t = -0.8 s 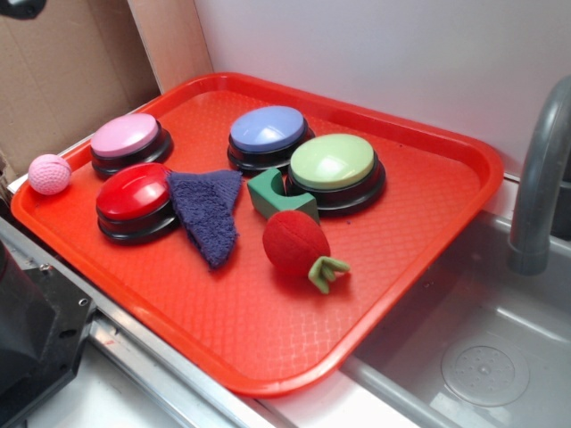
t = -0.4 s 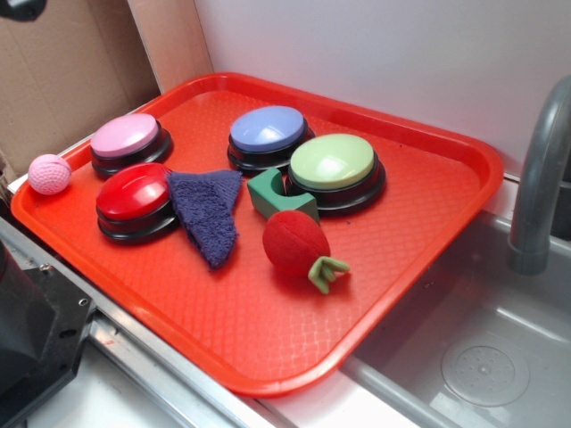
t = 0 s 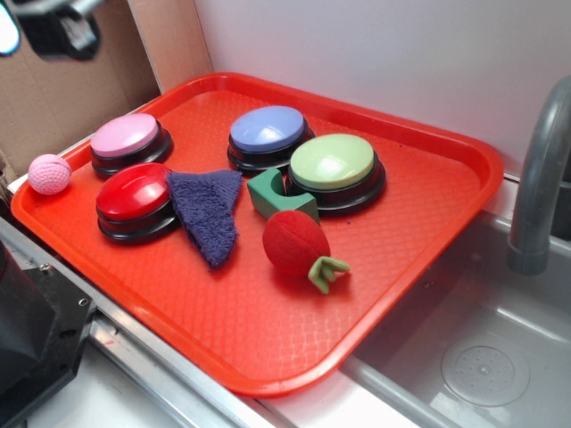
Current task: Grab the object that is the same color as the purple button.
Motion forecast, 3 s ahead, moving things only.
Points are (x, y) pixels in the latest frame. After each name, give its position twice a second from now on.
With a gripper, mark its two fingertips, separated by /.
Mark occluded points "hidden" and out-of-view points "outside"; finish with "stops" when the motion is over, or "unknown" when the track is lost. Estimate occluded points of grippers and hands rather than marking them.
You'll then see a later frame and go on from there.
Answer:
dark purple cloth: (206, 212) (206, 212) (206, 212) (206, 213) (206, 214) (200, 199) (185, 133)
robot's right gripper: (14, 56)/(77, 59) (73, 143)/(151, 131) (112, 210)/(187, 189) (164, 244)/(232, 220) (187, 247)/(244, 226) (190, 241)/(227, 229) (171, 161)/(193, 161)

